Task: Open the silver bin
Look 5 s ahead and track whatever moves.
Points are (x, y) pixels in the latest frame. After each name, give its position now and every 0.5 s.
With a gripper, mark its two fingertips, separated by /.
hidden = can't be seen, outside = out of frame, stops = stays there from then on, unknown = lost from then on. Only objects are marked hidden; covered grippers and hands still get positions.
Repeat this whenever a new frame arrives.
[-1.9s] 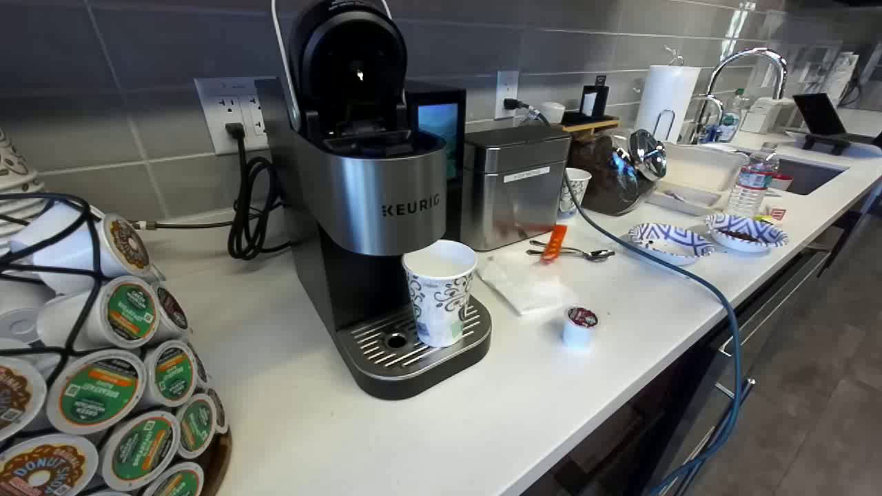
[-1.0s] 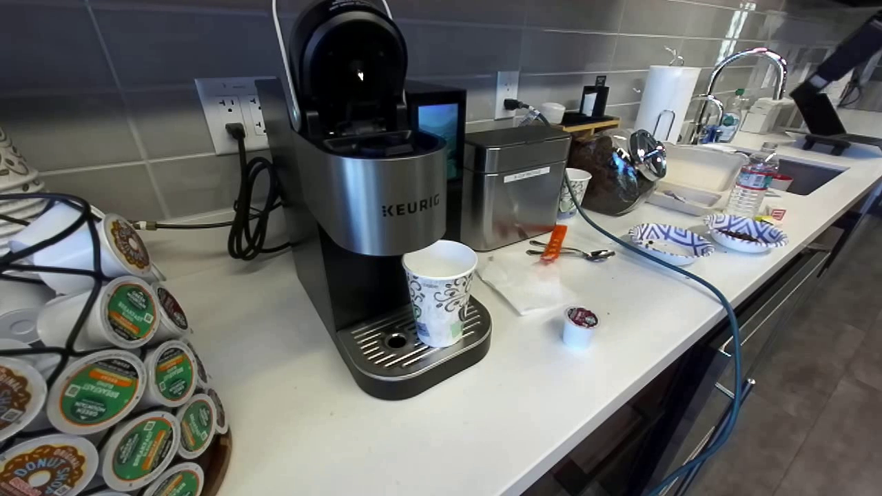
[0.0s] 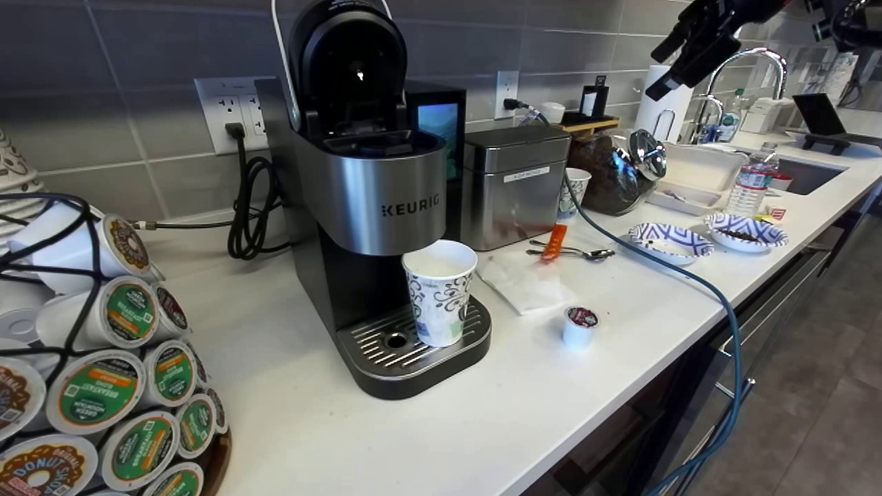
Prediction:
gripper: (655, 59)/(651, 95) (600, 77)/(601, 127) (593, 84)/(598, 133) (592, 38)/(597, 92) (556, 65)/(563, 118) (535, 103)/(543, 153) (540, 100)/(545, 149) (531, 99)/(535, 148) (533, 97)/(536, 145) (534, 91)/(536, 139) (547, 42)/(543, 94)

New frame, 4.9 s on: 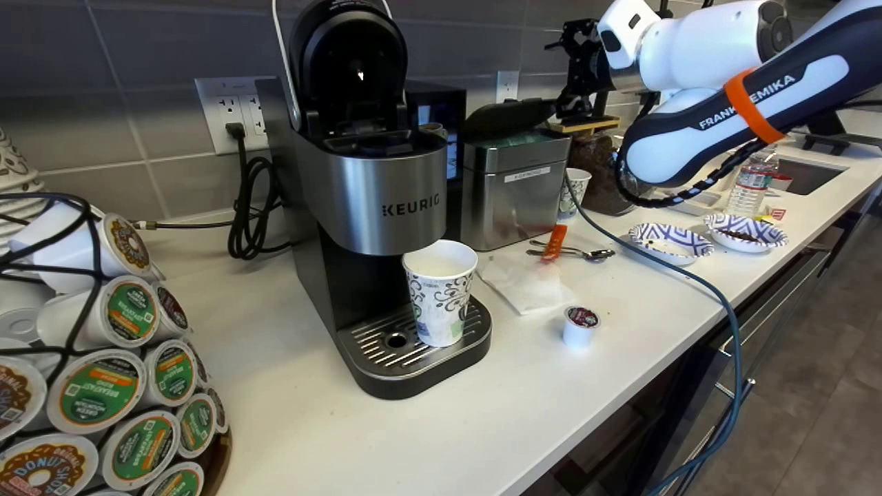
gripper: (547, 49)/(544, 100) (507, 26)/(505, 80) (507, 24)/(500, 78) (521, 14)/(510, 77) (581, 72)/(579, 127) (577, 78)/(580, 132) (553, 100)/(557, 151) (544, 93)/(546, 143) (532, 98)/(535, 146) (531, 89)/(533, 138) (531, 56)/(530, 107)

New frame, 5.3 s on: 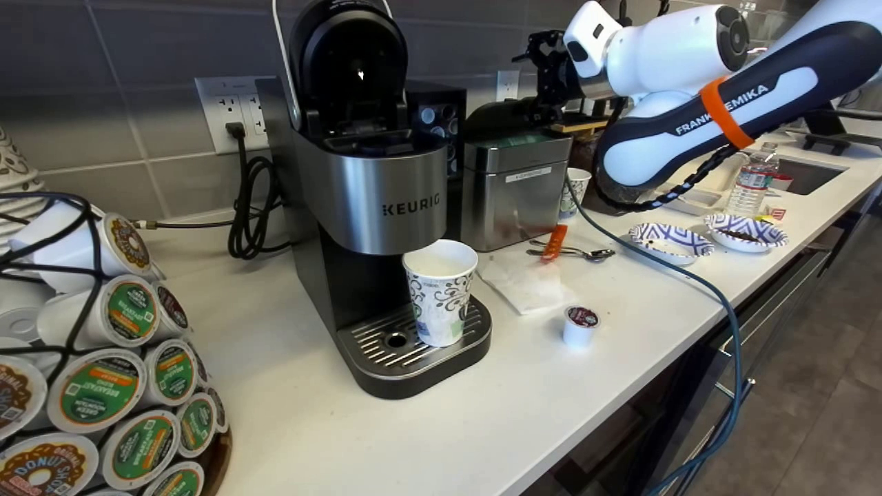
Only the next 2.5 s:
gripper: (511, 63)/(514, 112) (494, 40)/(498, 89) (486, 45)/(491, 93) (501, 26)/(500, 76) (517, 2)/(502, 58) (540, 29)/(520, 81)

